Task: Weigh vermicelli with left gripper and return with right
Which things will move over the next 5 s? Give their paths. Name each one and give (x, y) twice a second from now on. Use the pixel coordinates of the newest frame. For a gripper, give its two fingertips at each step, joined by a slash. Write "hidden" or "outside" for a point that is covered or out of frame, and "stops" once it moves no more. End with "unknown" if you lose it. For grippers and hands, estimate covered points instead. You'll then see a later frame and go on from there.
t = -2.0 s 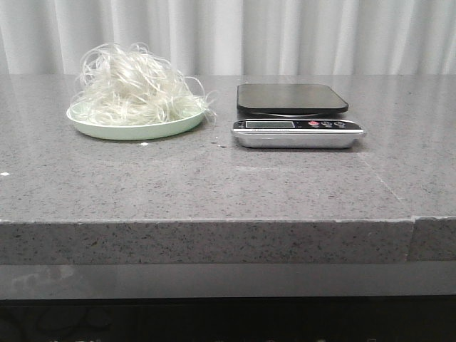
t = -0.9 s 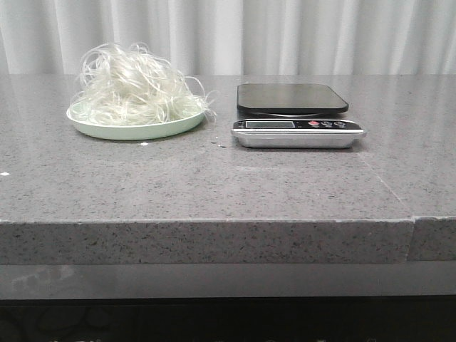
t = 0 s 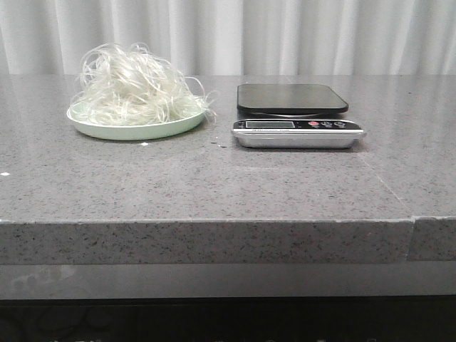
white vermicelli bundle: (137, 90) (137, 90) (137, 90) (137, 90) (137, 90) (137, 90) (138, 91) (141, 90) (140, 48) (232, 13) (290, 43)
left gripper: outside outside outside outside (62, 43)/(3, 41) (107, 84)/(52, 81) (134, 113)/(86, 111) (123, 107)/(94, 108) outside outside (294, 12)/(271, 10)

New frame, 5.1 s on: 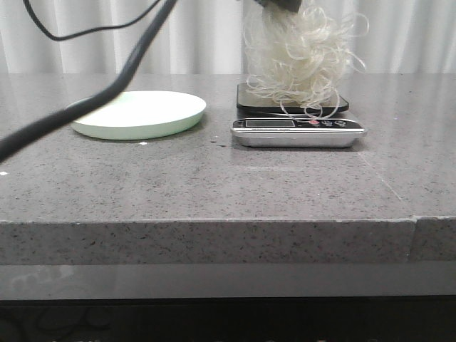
white vermicelli bundle: (301, 56) (305, 60) (321, 66) (322, 66) (323, 66) (323, 67) (324, 67) (325, 70) (319, 63) (264, 29) (146, 29)
left gripper: (294, 12)/(271, 10) (297, 4)/(262, 2) outside outside outside outside outside outside outside outside outside
right gripper: outside outside outside outside outside outside (337, 15)/(394, 19) (306, 51)/(356, 50) (318, 49)/(350, 47) outside outside

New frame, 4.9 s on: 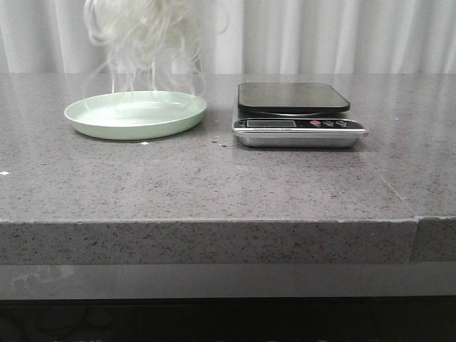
white vermicelli bundle: (147, 24) (144, 52) (142, 80) (141, 90) stops

